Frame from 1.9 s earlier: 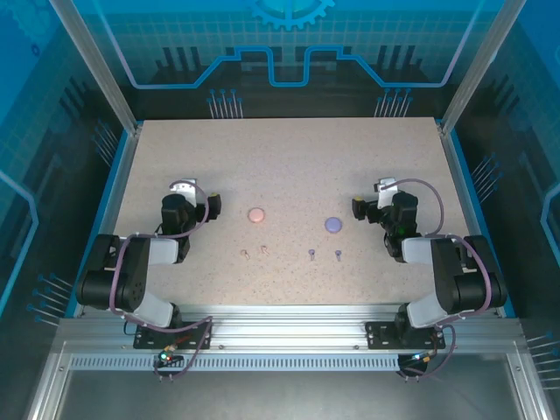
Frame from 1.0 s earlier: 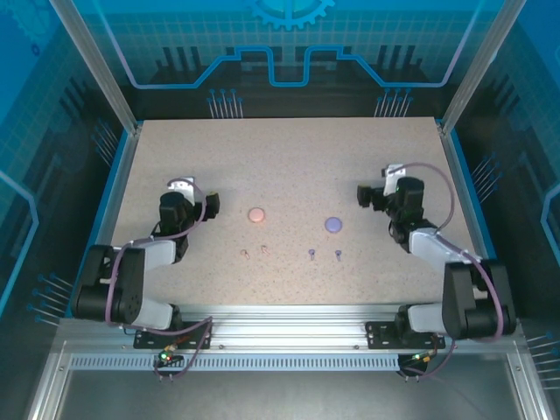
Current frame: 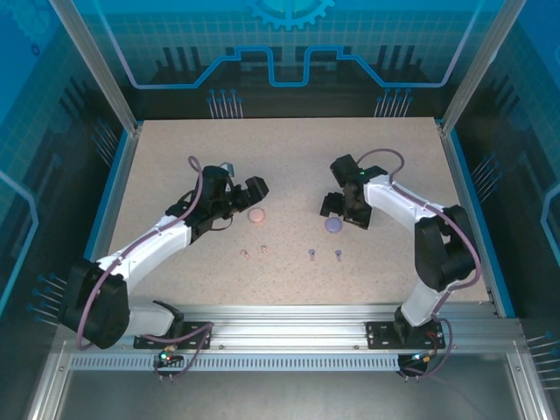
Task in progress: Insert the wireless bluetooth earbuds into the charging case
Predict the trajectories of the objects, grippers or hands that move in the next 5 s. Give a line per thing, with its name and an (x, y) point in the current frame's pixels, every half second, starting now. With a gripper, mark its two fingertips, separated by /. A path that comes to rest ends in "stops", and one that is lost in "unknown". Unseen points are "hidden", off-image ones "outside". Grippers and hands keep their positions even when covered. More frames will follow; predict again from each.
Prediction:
purple charging case: (333, 225) (333, 225) (333, 225) (333, 225) (333, 226) (331, 225) (321, 213) (317, 201) (315, 198) stops
robot's left gripper: (241, 201)/(263, 188) (250, 199)/(271, 182) (252, 201)/(273, 184) (255, 201)/(276, 184) (258, 202)/(280, 185) (264, 204)/(285, 190) (280, 203)/(299, 194) (292, 210)/(309, 204) (303, 203)/(314, 198) (306, 202)/(315, 198) (310, 199)/(316, 196)
robot's right gripper: (328, 215)/(354, 224) (322, 215)/(346, 222) (322, 220)/(344, 226) (324, 223)/(343, 228) (326, 223)/(343, 228) (325, 222)/(338, 226) (316, 210)/(327, 216) (311, 198)/(320, 207) (309, 194)/(317, 204) (308, 190)/(316, 200) (308, 189)/(316, 200)

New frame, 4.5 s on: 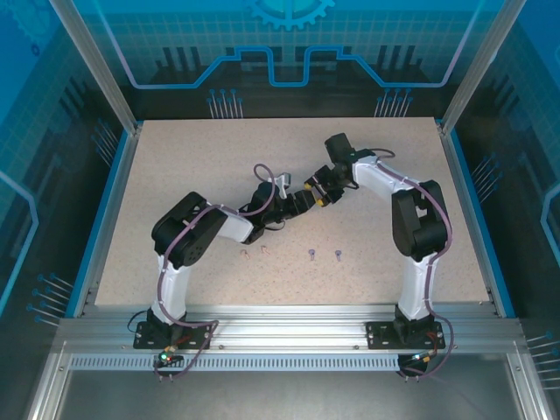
robot's left gripper: (306, 202)/(315, 198) (310, 199)/(316, 196) (312, 198)/(315, 196) (314, 203)/(317, 202) (315, 206)/(318, 205) (318, 207)/(320, 207) (317, 207)/(320, 207) (316, 205)/(319, 205) (315, 201)/(317, 201) stops
robot's right gripper: (308, 190)/(316, 200) (308, 189)/(316, 200) (308, 189)/(316, 200) (327, 168)/(342, 189) (334, 196)/(350, 207) (328, 195)/(343, 204) (325, 194)/(339, 207) (322, 188)/(335, 205) (308, 184)/(319, 203) (309, 188)/(316, 201) (310, 188)/(316, 200)

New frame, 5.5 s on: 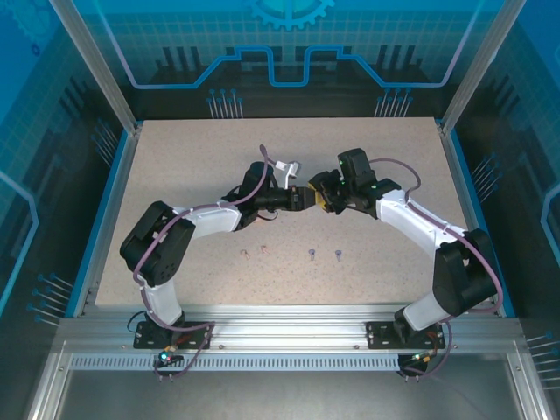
purple charging case: (317, 197) (317, 196) (315, 187) (312, 190) (312, 191) (312, 191) (313, 188) (314, 184) stops
robot's right gripper: (311, 186)/(318, 198) (312, 185)/(318, 197) (314, 174)/(326, 198) (345, 170)/(361, 183) (322, 195)/(338, 201) (317, 193)/(333, 199) (328, 192)/(343, 200) (325, 194)/(334, 199) (326, 192)/(334, 195) (321, 188)/(329, 192) (321, 187)/(327, 190)

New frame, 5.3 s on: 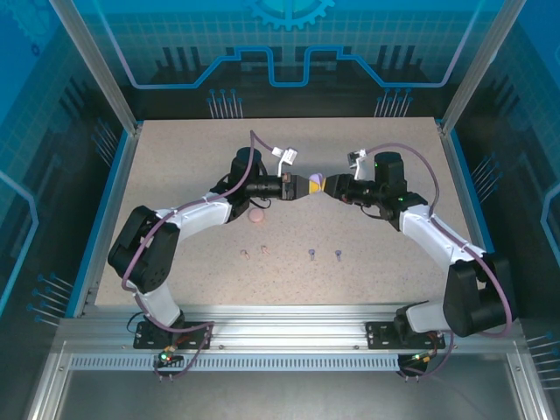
purple charging case: (316, 182) (317, 181) (315, 183) (312, 185) (311, 186) (311, 185) (311, 185) (310, 189) (304, 193) (287, 179) (273, 161)
robot's left gripper: (315, 188)/(317, 188) (315, 188)/(318, 188) (292, 167)/(304, 166) (296, 173)/(304, 174) (302, 188)/(308, 189) (307, 193)/(312, 193) (308, 192)/(312, 192) (310, 192)/(311, 192) (303, 203)/(305, 204) (286, 184)/(289, 185) (274, 167)/(278, 169)
robot's right gripper: (321, 185)/(325, 186) (322, 186)/(323, 186) (326, 172)/(326, 172) (319, 181)/(320, 181) (320, 185)/(320, 185) (319, 183)/(319, 183) (318, 184)/(318, 184) (319, 184)/(320, 183) (325, 170)/(340, 165) (332, 206)/(349, 208) (320, 229)/(338, 231)

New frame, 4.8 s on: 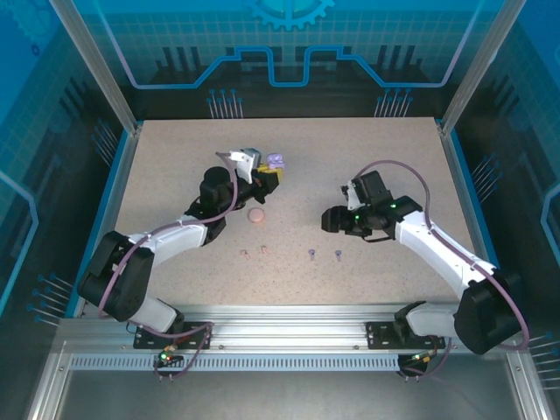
purple charging case: (275, 162) (269, 158) (262, 157) (260, 157) (258, 157) (256, 157) (256, 157) (257, 157) (258, 157) (260, 159) (266, 159)
robot's left gripper: (276, 168)/(280, 171) (271, 165)/(275, 167) (264, 163)/(268, 166) (259, 163)/(264, 165) (258, 161)/(263, 164) (259, 162)/(263, 165) (259, 162)/(263, 165) (259, 163)/(263, 165) (260, 164)/(264, 166) (262, 165)/(266, 168) (268, 165)/(272, 168)
robot's right gripper: (324, 224)/(342, 227) (313, 231)/(332, 233) (298, 236)/(317, 235) (302, 244)/(317, 243) (305, 252)/(317, 250) (307, 254)/(317, 253) (307, 254)/(317, 253) (308, 253)/(317, 252) (310, 252)/(316, 252) (316, 247)/(319, 247) (325, 213)/(328, 213)

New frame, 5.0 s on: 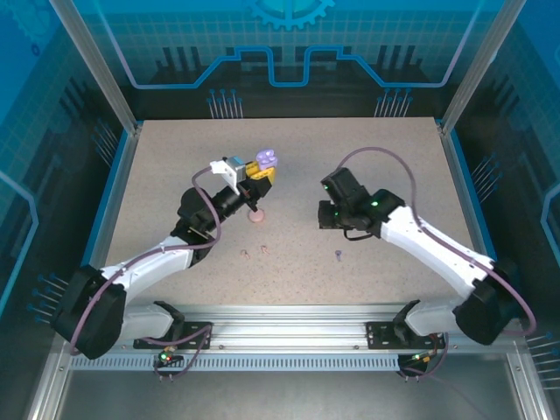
purple charging case: (266, 159) (278, 152) (290, 155) (295, 157) (297, 161) (299, 163) (300, 165) (301, 165) (302, 167) stops
purple earbud: hidden hidden hidden (312, 150) (301, 158) (298, 163) (298, 165) (299, 167) (298, 171) hidden (303, 171)
robot's left gripper: (268, 165)/(272, 168) (278, 155)/(282, 160) (289, 159)/(293, 164) (295, 161)/(298, 167) (297, 164)/(301, 170) (300, 166)/(303, 172) (303, 169)/(306, 175) stops
robot's right gripper: (324, 215)/(327, 216) (331, 169)/(334, 169) (328, 146)/(332, 145) (317, 147)/(320, 145) (307, 153)/(309, 150) (304, 160)/(306, 158) (304, 163)/(306, 161) (306, 164)/(307, 162) (300, 169)/(304, 165) (296, 169)/(313, 153) (333, 146)/(357, 140)

